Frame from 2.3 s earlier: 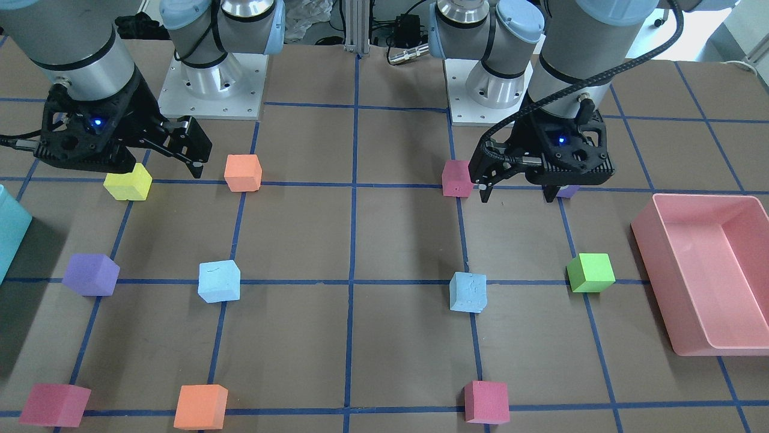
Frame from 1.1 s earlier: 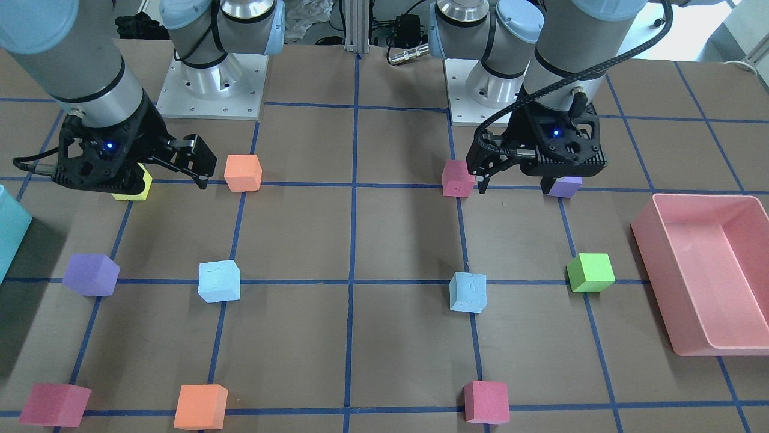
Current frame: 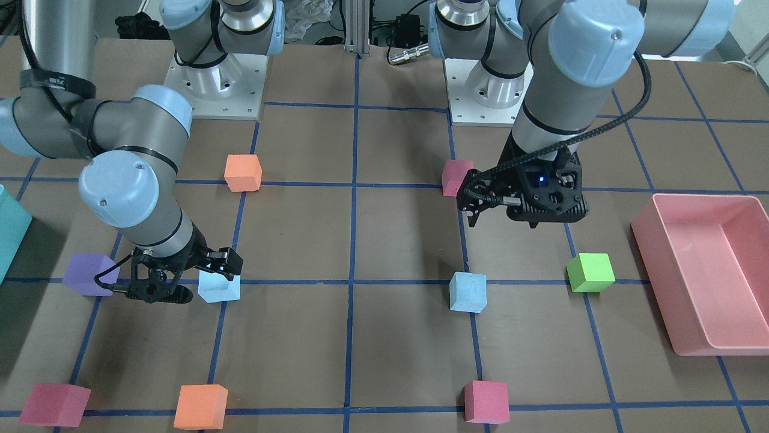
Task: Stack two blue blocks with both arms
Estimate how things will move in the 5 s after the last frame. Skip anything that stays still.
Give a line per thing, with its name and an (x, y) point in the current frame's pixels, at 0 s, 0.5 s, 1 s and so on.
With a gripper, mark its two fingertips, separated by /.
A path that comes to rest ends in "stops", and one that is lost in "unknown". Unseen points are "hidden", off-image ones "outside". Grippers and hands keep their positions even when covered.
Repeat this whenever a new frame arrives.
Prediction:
light blue block: (219, 280) (219, 280) (230, 273) (267, 251) (305, 228) (338, 209) (350, 205) stops
light blue block: (467, 292) (467, 292) (468, 293) (468, 294) (469, 294) (471, 296) (472, 292) (471, 283) (465, 247) (424, 221) (379, 201)
robot's left gripper: (528, 225)/(473, 224) (512, 273)/(462, 273) (498, 294)/(452, 293) (490, 293)/(447, 292) (482, 297)/(456, 296) (486, 299)/(460, 298) (488, 299)/(462, 298) (485, 286)/(458, 285) (483, 250)/(455, 249) (438, 220)/(412, 220) (388, 200)/(362, 200)
robot's right gripper: (231, 274)/(183, 270) (236, 281)/(191, 278) (239, 279)/(200, 276) (239, 271)/(211, 268) (311, 229)/(284, 224) (352, 201)/(327, 198) (364, 199)/(340, 198) (366, 202)/(333, 201) (362, 206)/(322, 204) (289, 215)/(241, 209) (222, 211)/(169, 201)

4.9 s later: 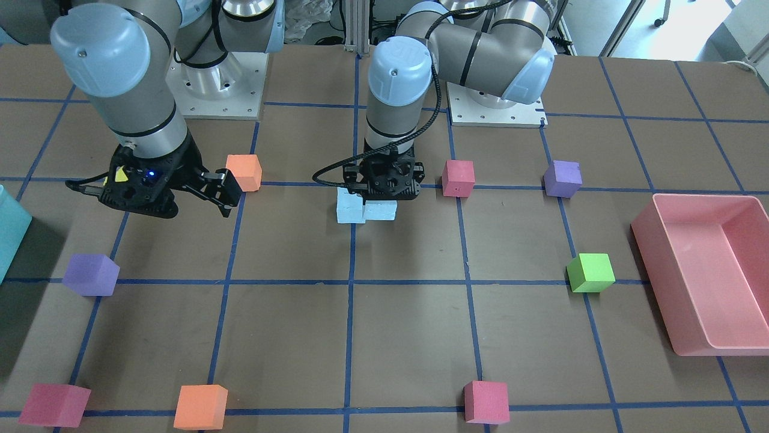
light blue block: (381, 202) (362, 195) (354, 192) stops
robot's left gripper: (393, 202)/(367, 203) (372, 193)/(346, 194) (366, 192)/(341, 192) (364, 191)/(339, 191) (364, 191)/(339, 191) (372, 189)/(330, 189) (387, 191)/(342, 189) (464, 190)/(412, 185) (556, 164)/(496, 162) (583, 172)/(520, 170) (583, 172)/(521, 172)
robot's right gripper: (228, 212)/(176, 203) (208, 199)/(153, 188) (207, 169)/(151, 160) (208, 156)/(149, 152) (216, 150)/(158, 151) (220, 149)/(162, 151) (210, 150)/(151, 150) stops

